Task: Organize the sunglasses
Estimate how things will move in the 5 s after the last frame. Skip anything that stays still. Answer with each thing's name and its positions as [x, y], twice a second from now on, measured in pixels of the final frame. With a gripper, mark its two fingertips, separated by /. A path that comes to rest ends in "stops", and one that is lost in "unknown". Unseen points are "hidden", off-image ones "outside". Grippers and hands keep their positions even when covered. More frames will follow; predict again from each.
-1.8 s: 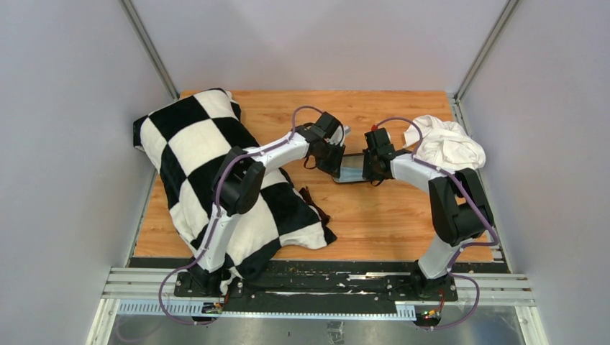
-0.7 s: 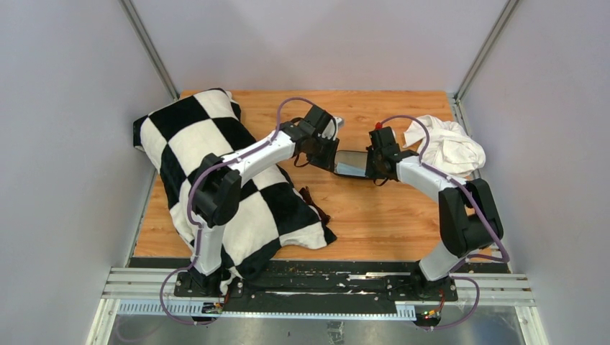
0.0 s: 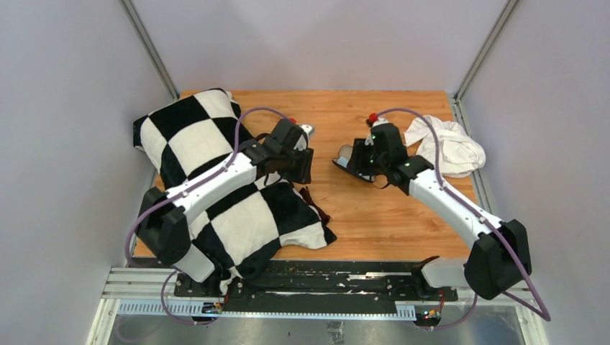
brown sunglasses: [315, 205] [315, 205] [319, 204] [330, 203] [351, 207] [372, 211] [384, 213] [387, 212] [387, 207] [387, 188] [370, 161]
robot's left gripper: [302, 178]/[310, 181] [290, 197]/[298, 199] [289, 195]/[298, 197] [296, 185]/[305, 188] [320, 164]/[328, 167] [323, 147]/[332, 148] [326, 159]/[334, 160] [332, 181]/[340, 183] [336, 177]/[345, 179] [330, 167]/[340, 169] [322, 167]/[331, 169]
robot's right gripper: [347, 166]/[358, 166] [315, 195]/[327, 193] [309, 206]/[319, 203] [328, 199]/[336, 198] [360, 206]/[368, 206] [372, 208]/[381, 209] [382, 210]/[390, 212] [385, 208]/[393, 211] [386, 204]/[392, 207] [385, 183]/[391, 185] [367, 157]/[373, 158]

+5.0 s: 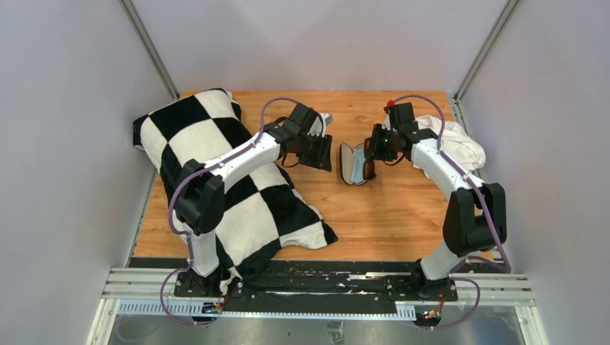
brown sunglasses: [369, 159] [361, 163] [361, 163] [361, 164] [360, 164] stops
robot's left gripper: [322, 167]/[331, 169] [314, 175]/[323, 177] [314, 174]/[323, 176] [313, 175]/[323, 177] [314, 175]/[323, 177] [315, 175]/[324, 177] [327, 168]/[336, 169] [330, 163]/[338, 162] [332, 166]/[339, 165] stops

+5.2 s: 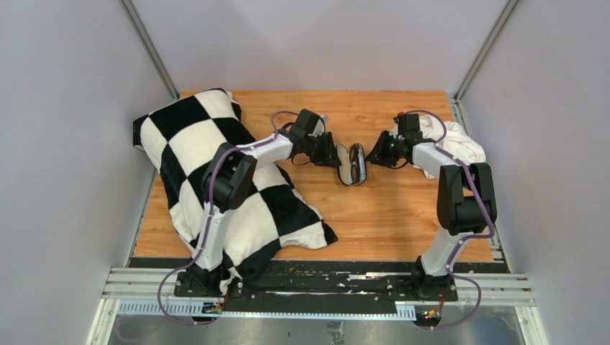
black glasses case: [352, 164] [352, 164] [352, 164] [351, 164] [352, 163] [353, 162] [355, 161] [357, 163] [355, 164] [355, 169] [361, 176]
robot's left gripper: [335, 165]/[341, 163] [335, 163]/[341, 162] [335, 164]/[341, 163] [336, 164]/[340, 163] [336, 163]/[340, 162] [339, 160]/[343, 159] [343, 159]/[346, 158] [352, 157]/[355, 157] [366, 170]/[370, 170] [360, 162]/[364, 161] [341, 173]/[350, 173]
robot's right gripper: [366, 159]/[371, 161] [362, 156]/[368, 159] [362, 158]/[366, 161] [363, 160]/[365, 161] [362, 160]/[364, 162] [363, 161]/[365, 162] [364, 161]/[366, 162] [366, 162]/[367, 163] [361, 164]/[362, 165] [360, 165]/[364, 168] [366, 173]/[371, 176]

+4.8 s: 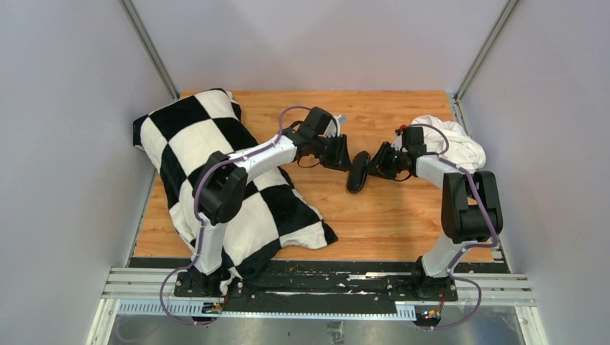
black glasses case: [358, 172] [364, 182] [376, 191] [377, 196] [367, 199] [361, 199] [359, 198] [357, 197] [352, 194] [350, 193] [349, 186]
robot's left gripper: [348, 169]/[353, 169] [339, 175]/[349, 175] [333, 182]/[343, 183] [333, 181]/[342, 182] [335, 200]/[353, 204] [344, 204]/[363, 210] [349, 205]/[368, 210] [349, 205]/[364, 208] [338, 197]/[354, 203] [336, 183]/[359, 193] [340, 185]/[361, 195]
robot's right gripper: [363, 170]/[368, 173] [369, 181]/[375, 184] [384, 190]/[388, 191] [392, 197]/[394, 198] [374, 199]/[376, 200] [370, 198]/[373, 199] [368, 198]/[371, 200] [368, 198]/[372, 201] [376, 196]/[381, 200] [385, 197]/[392, 200] [386, 197]/[395, 201]

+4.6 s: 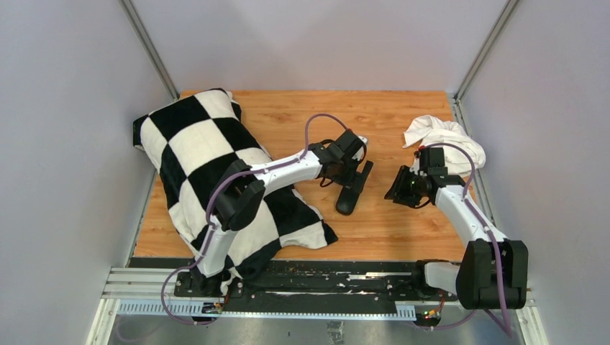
black glasses case: [350, 193] [349, 184] [348, 174] [347, 166] stops
robot's left gripper: [338, 180]/[361, 190] [344, 185]/[360, 192] [341, 162]/[359, 170] [335, 145]/[358, 157] [296, 139]/[324, 150] [262, 155]/[292, 164] [246, 152]/[277, 158] [246, 157]/[277, 163] [220, 139]/[254, 138] [243, 133]/[273, 134] [256, 131]/[284, 133]
robot's right gripper: [386, 196]/[393, 200] [386, 198]/[395, 201] [393, 198]/[401, 201] [392, 198]/[404, 203] [398, 181]/[412, 187] [418, 138]/[444, 149] [429, 138]/[456, 152] [425, 144]/[453, 157] [417, 141]/[444, 154] [411, 141]/[437, 153] [410, 141]/[436, 152]

